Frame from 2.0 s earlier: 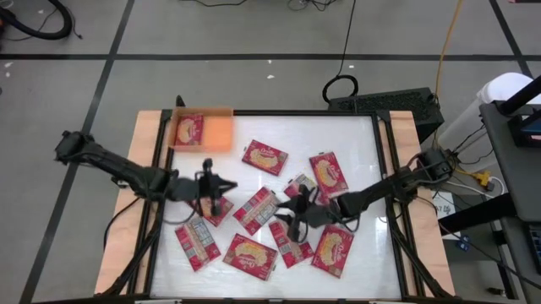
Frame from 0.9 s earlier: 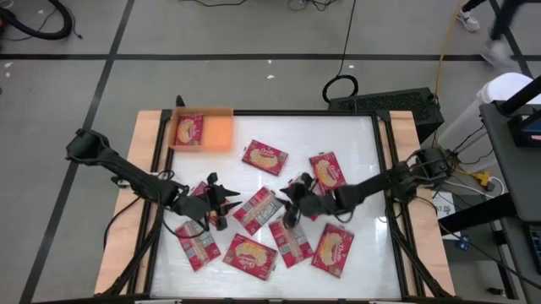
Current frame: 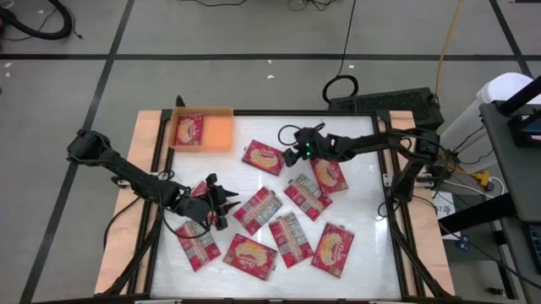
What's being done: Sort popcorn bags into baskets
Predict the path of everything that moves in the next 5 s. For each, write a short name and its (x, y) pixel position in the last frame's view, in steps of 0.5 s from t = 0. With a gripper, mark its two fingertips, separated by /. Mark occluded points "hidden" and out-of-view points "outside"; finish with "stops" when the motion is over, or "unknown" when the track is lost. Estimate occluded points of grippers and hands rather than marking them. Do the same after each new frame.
red popcorn bag: (265, 157) (261, 163) (258, 168) (258, 179) (259, 192) (258, 197) (257, 199) stops
robot's left gripper: (239, 195)/(241, 202) (239, 195)/(241, 203) (238, 195)/(240, 202) (237, 183)/(240, 189) (234, 178)/(241, 190) (234, 181)/(239, 194) (235, 181)/(240, 194) (243, 184)/(246, 196) (246, 191)/(246, 192) stops
robot's right gripper: (281, 154)/(292, 149) (277, 162)/(285, 157) (274, 171)/(274, 170) (274, 184)/(274, 184) (274, 199)/(274, 199) (271, 203)/(271, 203) (270, 203)/(270, 203) (270, 205)/(270, 205) (272, 201)/(272, 200) (265, 202)/(271, 189) (260, 202)/(264, 194)

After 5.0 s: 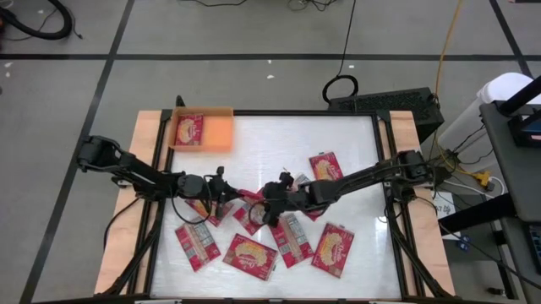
red popcorn bag: (260, 201) (260, 203) (269, 207) (274, 193) (265, 194) (256, 193) (243, 169) (216, 114) (212, 115) (218, 125) (219, 128)
robot's left gripper: (244, 195)/(244, 196) (244, 195)/(243, 204) (240, 197)/(237, 213) (237, 191)/(233, 208) (253, 193)/(251, 211) (256, 195)/(254, 207) (245, 172)/(245, 173) (210, 117)/(210, 117) (208, 120)/(209, 120) (213, 127)/(214, 127) (214, 129)/(216, 130)
robot's right gripper: (260, 202)/(264, 194) (265, 199)/(265, 198) (282, 206)/(282, 205) (285, 196)/(285, 194) (283, 195)/(283, 193) (270, 196)/(270, 195) (272, 183)/(275, 178) (272, 181)/(278, 171) (273, 191)/(277, 181) stops

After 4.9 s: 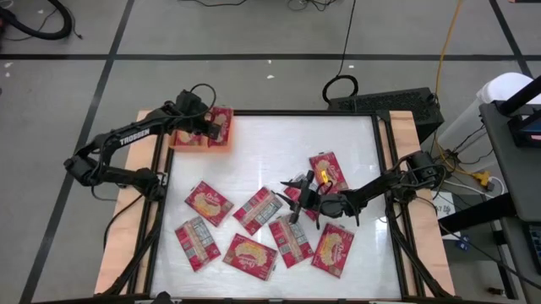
red popcorn bag: (258, 210) (258, 210) (258, 210) (258, 210) (258, 210) (261, 210) (267, 203) (277, 186) (278, 184) (277, 181) (282, 173)
robot's left gripper: (215, 129)/(216, 130) (208, 125)/(213, 127) (209, 121)/(215, 124) (250, 159)/(252, 166) (241, 197)/(242, 210) (239, 208)/(239, 222) (248, 200)/(248, 200) (257, 185)/(258, 185) (260, 183)/(260, 184) (257, 165)/(259, 174) (246, 159)/(249, 169)
robot's right gripper: (276, 192)/(280, 183) (276, 192)/(280, 183) (276, 192)/(280, 183) (277, 193)/(281, 184) (278, 192)/(282, 183) (277, 192)/(281, 183) (279, 208)/(281, 198) (279, 203)/(283, 188) (280, 185)/(281, 183) (280, 184)/(280, 184) (292, 171)/(292, 171)

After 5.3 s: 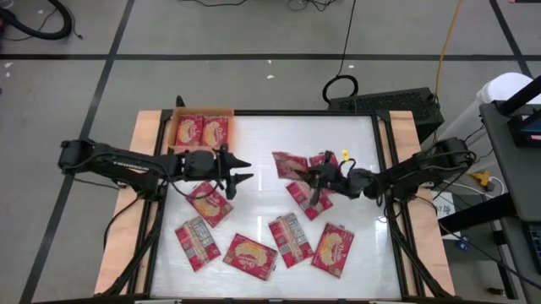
red popcorn bag: (291, 166) (281, 171) (271, 174) (261, 162) (245, 146) (245, 147) (253, 155) (258, 164) (263, 170) (264, 173) (240, 153)
robot's left gripper: (252, 165)/(254, 175) (259, 152)/(263, 169) (266, 159)/(269, 173) (252, 154)/(252, 155) (226, 138)/(226, 139) (231, 144)/(231, 145) (236, 147)/(237, 153) (231, 140)/(234, 154) (261, 156)/(263, 170) (264, 168)/(264, 169) (243, 152)/(243, 153)
robot's right gripper: (295, 170)/(295, 169) (285, 178)/(286, 178) (276, 177)/(276, 176) (277, 169)/(279, 163) (280, 164)/(283, 156) (260, 162)/(261, 152) (258, 157)/(258, 156) (273, 164)/(273, 163) (271, 172)/(272, 171) (272, 173)/(273, 172) (273, 164)/(276, 156)

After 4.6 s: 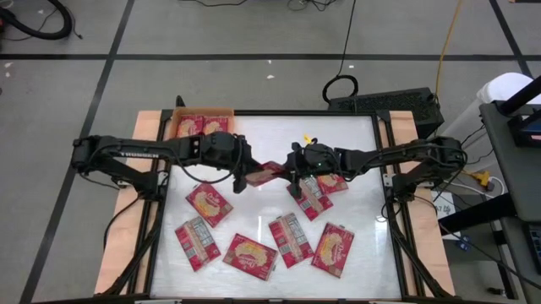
red popcorn bag: (264, 173) (234, 148) (220, 140) (206, 132) (195, 127) stops
robot's left gripper: (263, 168)/(263, 170) (231, 139)/(231, 140) (191, 106)/(192, 106) (192, 117)/(194, 118) (190, 119)/(195, 121) (216, 126)/(219, 129) (209, 121)/(218, 127) (210, 128)/(218, 138) (210, 128)/(217, 137) (215, 132)/(217, 134) (214, 120)/(214, 120)
robot's right gripper: (272, 173)/(272, 171) (274, 163)/(276, 155) (276, 172)/(278, 163) (280, 177)/(282, 169) (280, 177)/(281, 169) (279, 178)/(281, 170) (279, 178)/(281, 170) (280, 179)/(282, 170) (280, 179)/(282, 170) (279, 179)/(281, 171) (273, 170)/(277, 163)

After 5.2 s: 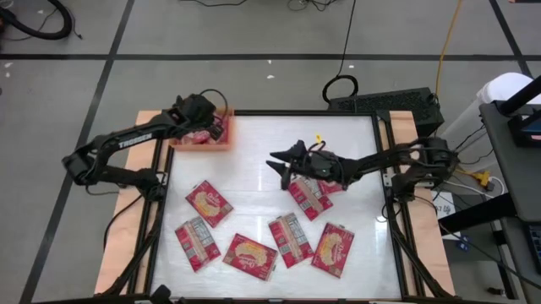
red popcorn bag: (196, 129) (197, 129) (198, 129) (199, 129) (199, 129) (199, 129) (198, 129) (196, 128) (195, 127) (207, 101) (222, 103)
robot's left gripper: (212, 115)/(212, 115) (212, 129)/(218, 135) (214, 126)/(221, 134) (212, 126)/(219, 132) (208, 120)/(216, 126) (213, 124)/(221, 132) (211, 126)/(219, 133) (215, 129)/(217, 130) (213, 117)/(213, 117) (217, 96)/(217, 96) (228, 99)/(228, 99)
robot's right gripper: (266, 162)/(269, 155) (257, 169)/(260, 162) (259, 164)/(262, 157) (259, 162)/(262, 155) (259, 160)/(263, 153) (260, 161)/(263, 154) (260, 161)/(263, 154) (260, 161)/(263, 154) (260, 149)/(264, 143) (231, 126)/(239, 115) (225, 115)/(234, 104)

